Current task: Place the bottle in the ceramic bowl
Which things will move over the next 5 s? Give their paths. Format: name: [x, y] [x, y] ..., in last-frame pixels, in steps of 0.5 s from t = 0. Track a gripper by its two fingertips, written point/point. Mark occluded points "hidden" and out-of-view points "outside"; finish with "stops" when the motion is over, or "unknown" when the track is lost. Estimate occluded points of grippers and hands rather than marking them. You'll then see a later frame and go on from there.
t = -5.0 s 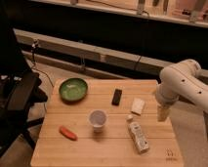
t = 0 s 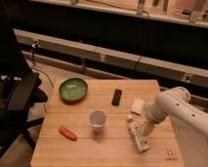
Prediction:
white plastic bottle: [138, 135] [138, 135] [139, 134] [139, 133] [139, 132] [139, 131] [139, 130] [139, 129] [140, 128] [140, 127] [140, 126]
robot's right gripper: [142, 134]/[143, 112] [141, 134]/[142, 112] [140, 135]/[141, 113] [139, 135]/[140, 113] [139, 135]/[140, 113] [138, 136]/[139, 114] [137, 137]/[139, 115] [137, 137]/[138, 115] stops

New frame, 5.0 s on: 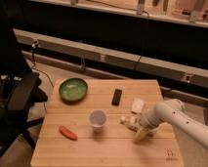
white plastic bottle: [140, 126] [140, 126] [140, 125] [140, 125] [140, 124] [140, 123] [139, 123] [139, 122] stops
robot's right gripper: [136, 137]/[137, 116] [135, 136]/[136, 115] [135, 134]/[136, 114] [134, 133]/[135, 113] [134, 132]/[135, 112] [134, 132]/[135, 111] [134, 131]/[135, 111] [134, 130]/[135, 110] [134, 130]/[135, 119] [134, 126]/[134, 125] [135, 118]/[135, 117]

